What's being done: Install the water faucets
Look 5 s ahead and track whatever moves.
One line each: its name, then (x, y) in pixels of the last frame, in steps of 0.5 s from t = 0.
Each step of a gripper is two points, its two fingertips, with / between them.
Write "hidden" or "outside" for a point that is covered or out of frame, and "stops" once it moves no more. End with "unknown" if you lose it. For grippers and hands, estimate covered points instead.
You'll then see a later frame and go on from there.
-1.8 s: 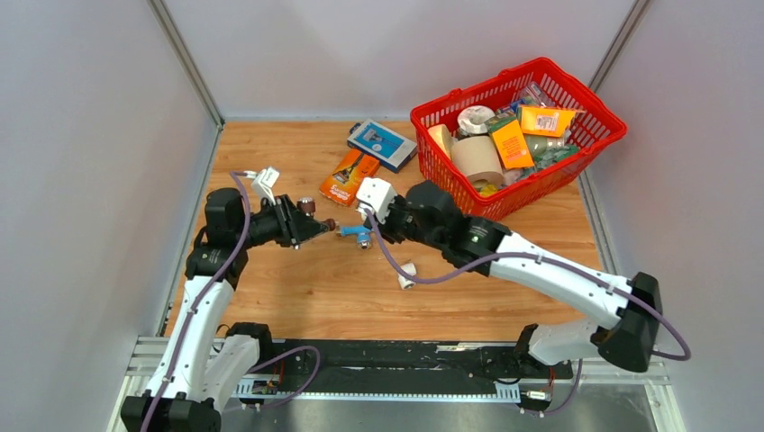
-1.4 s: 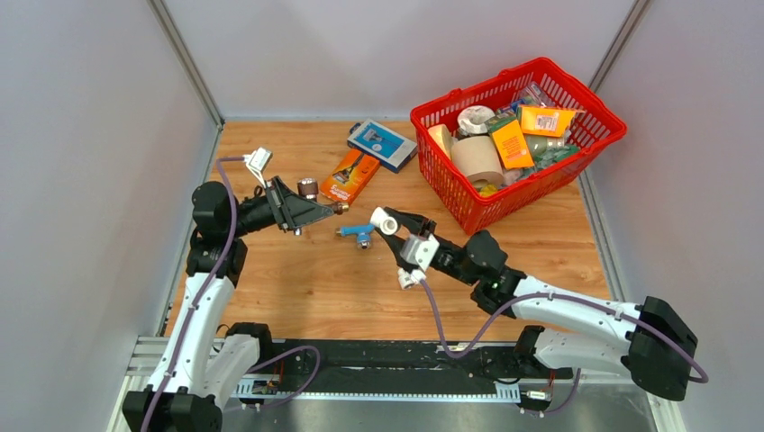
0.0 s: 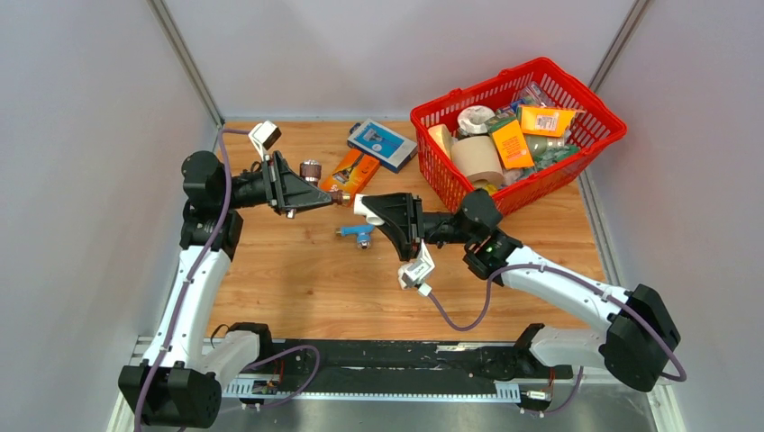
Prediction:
brown faucet with chrome knob: (315, 191) (318, 192) (320, 193) (321, 193) (323, 194) (324, 198) (323, 202) (322, 210) (322, 219) (319, 214) (319, 201)
white plastic elbow fitting: (366, 209) (366, 208) (365, 206) (367, 206) (371, 207) (375, 211) (376, 216) (377, 221) (374, 220) (368, 200) (357, 168)
robot's left gripper: (330, 198)/(329, 196) (335, 200)/(334, 197) (337, 202)/(336, 199) (338, 202)/(337, 199) (342, 203)/(340, 204) (346, 205)/(344, 207) (345, 209)/(343, 215) (345, 216)/(343, 226) (343, 216)/(344, 229) (338, 198)/(342, 211) (327, 175)/(334, 183)
robot's right gripper: (363, 209)/(363, 201) (361, 206)/(363, 199) (360, 206)/(362, 199) (360, 206)/(361, 198) (363, 211)/(364, 200) (366, 214)/(368, 203) (367, 221)/(367, 207) (368, 228)/(368, 212) (367, 229)/(365, 212) (363, 213)/(361, 193) (347, 169)/(345, 153)

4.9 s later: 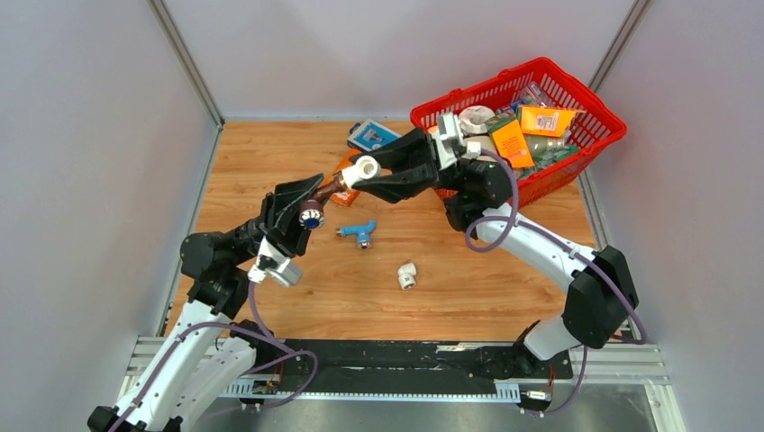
brown faucet with chrome knob: (318, 202) (326, 199) (334, 202) (343, 212) (337, 204) (337, 211) (336, 215) (334, 219) (332, 224) (331, 229) (335, 208)
white plastic elbow fitting: (361, 171) (344, 159) (354, 161) (364, 197) (366, 203) (378, 213) (379, 220) (377, 224) (374, 227) (370, 229) (373, 209)
robot's left gripper: (329, 179)/(336, 188) (321, 178)/(325, 182) (328, 184)/(332, 189) (342, 205)/(348, 214) (343, 208)/(348, 212) (351, 216)/(353, 219) (350, 224)/(350, 228) (350, 222)/(350, 227) (351, 224)/(350, 229) (336, 228)/(340, 243) (309, 204)/(326, 228)
robot's right gripper: (352, 182)/(349, 162) (335, 159)/(337, 152) (332, 172)/(343, 162) (373, 168)/(399, 143) (388, 205)/(416, 179) (391, 234)/(408, 195) (377, 241)/(382, 202) (368, 241)/(369, 208) (365, 231)/(365, 215) (358, 239)/(355, 227) (363, 211)/(367, 200)

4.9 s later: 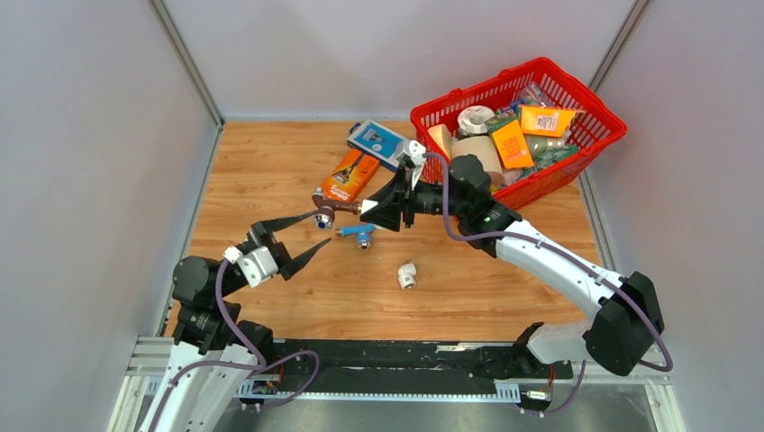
brown faucet with chrome knob: (333, 210) (342, 201) (341, 197) (341, 210) (343, 215) (343, 202) (342, 194) (338, 202) (339, 200) (336, 198) (329, 195)
white plastic elbow fitting: (371, 210) (380, 203) (380, 202) (381, 216) (382, 220) (381, 208) (377, 201) (367, 212) (362, 214) stops
robot's left gripper: (317, 211)/(330, 236) (302, 191)/(316, 193) (334, 204)/(340, 198) (342, 192)/(343, 194) (348, 212)/(350, 223) (315, 201)/(331, 226) (295, 191)/(310, 191) (309, 195)/(321, 186) (318, 201)/(329, 189) (334, 197)/(335, 194) (326, 195)/(325, 193)
robot's right gripper: (362, 215)/(365, 204) (369, 209)/(374, 197) (368, 208)/(372, 195) (368, 218)/(370, 204) (370, 233)/(369, 219) (368, 218)/(371, 204) (365, 207)/(371, 192) (357, 220)/(362, 205) (354, 219)/(361, 203) (350, 222)/(356, 208) (348, 220)/(356, 206)

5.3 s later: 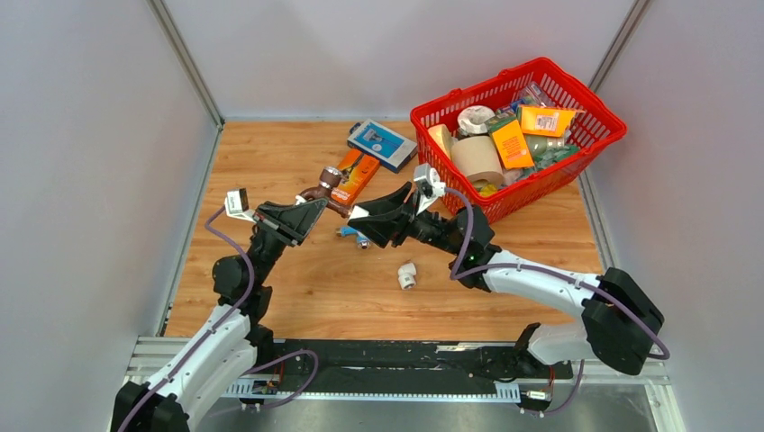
brown faucet with chrome knob: (325, 193) (333, 186) (339, 174) (334, 186) (329, 200) (328, 199) (326, 206) (330, 214) (335, 207) (339, 199) (340, 197)
white plastic elbow fitting: (362, 217) (372, 215) (379, 197) (368, 203) (356, 212) (356, 210) (362, 208) (367, 209) (372, 202) (378, 195) (376, 196)
robot's left gripper: (323, 195)/(322, 196) (321, 193)/(323, 202) (304, 204)/(314, 218) (291, 171)/(314, 180) (308, 180)/(331, 185) (320, 187)/(330, 189) (320, 198)/(331, 205) (311, 196)/(329, 205) (316, 203)/(331, 195) (331, 200)/(336, 186) (339, 192)/(338, 184)
robot's right gripper: (351, 217)/(355, 206) (360, 213)/(360, 205) (367, 193)/(372, 179) (358, 214)/(363, 199) (345, 219)/(351, 204) (346, 218)/(353, 203) (360, 201)/(368, 194) (363, 197)/(370, 192) (370, 193)/(378, 184) stops

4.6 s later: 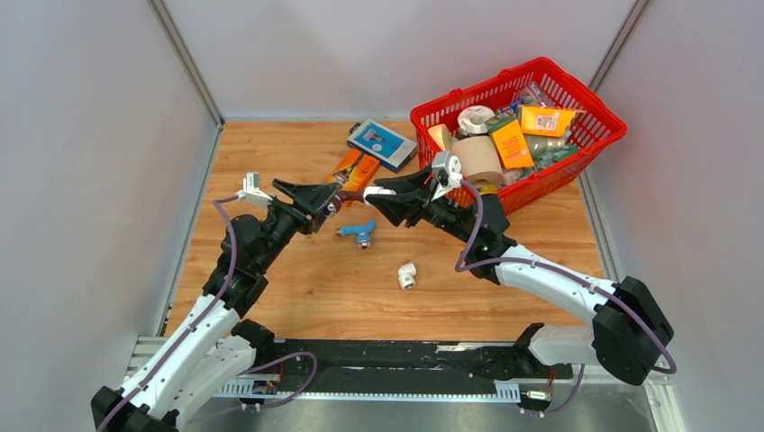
brown faucet with chrome knob: (340, 198) (340, 196) (328, 200) (313, 225) (316, 236) (324, 234) (327, 232) (346, 225) (370, 214) (393, 202) (396, 200)
white plastic elbow fitting: (378, 195) (375, 196) (366, 215) (300, 253) (284, 260) (290, 254) (291, 251) (313, 236) (334, 219) (351, 203) (352, 200)
robot's left gripper: (334, 197)/(337, 182) (339, 193)/(337, 187) (323, 198)/(327, 202) (301, 191)/(307, 193) (317, 198)/(325, 200) (332, 198)/(339, 205) (337, 200)/(343, 210) (320, 191)/(333, 204) (299, 195)/(320, 204) (331, 197)/(339, 206) (339, 190)/(339, 202)
robot's right gripper: (368, 194)/(374, 182) (368, 191)/(374, 181) (360, 196)/(363, 194) (360, 210)/(374, 193) (346, 244)/(353, 216) (326, 250)/(328, 227) (322, 248)/(322, 236) (335, 237)/(336, 230) (381, 207)/(384, 200) (393, 205)/(396, 197) (385, 212)/(386, 203)

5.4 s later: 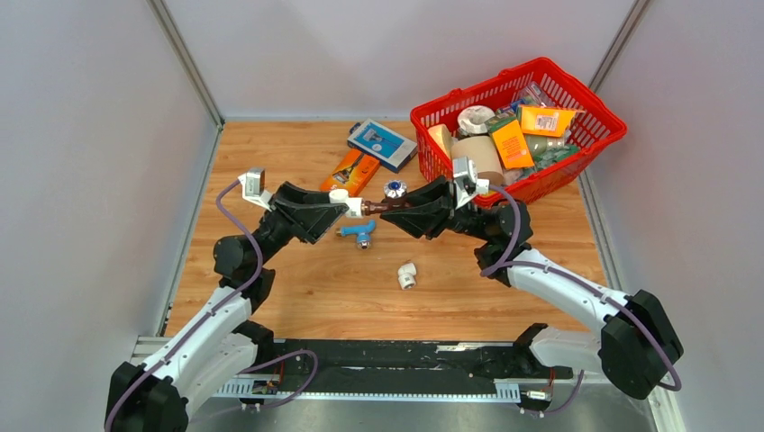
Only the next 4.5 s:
brown faucet with chrome knob: (390, 202) (382, 192) (370, 196) (365, 215) (371, 225) (372, 229) (366, 228) (363, 222) stops
white plastic elbow fitting: (346, 203) (337, 201) (327, 204) (324, 211) (328, 215) (328, 217) (323, 217) (322, 214) (321, 205) (322, 200)
robot's left gripper: (346, 193)/(346, 203) (340, 192)/(342, 201) (329, 196)/(337, 208) (318, 200)/(322, 205) (332, 206)/(332, 211) (329, 203)/(330, 211) (327, 207)/(333, 223) (316, 204)/(323, 216) (308, 183)/(316, 188) (321, 190)/(328, 193)
robot's right gripper: (381, 211)/(382, 203) (374, 198)/(374, 193) (363, 193)/(367, 192) (392, 229)/(406, 195) (375, 251)/(380, 213) (362, 231)/(362, 222) (356, 228)/(354, 226) (362, 205)/(368, 193) (377, 245)/(389, 208) (363, 243)/(371, 220)

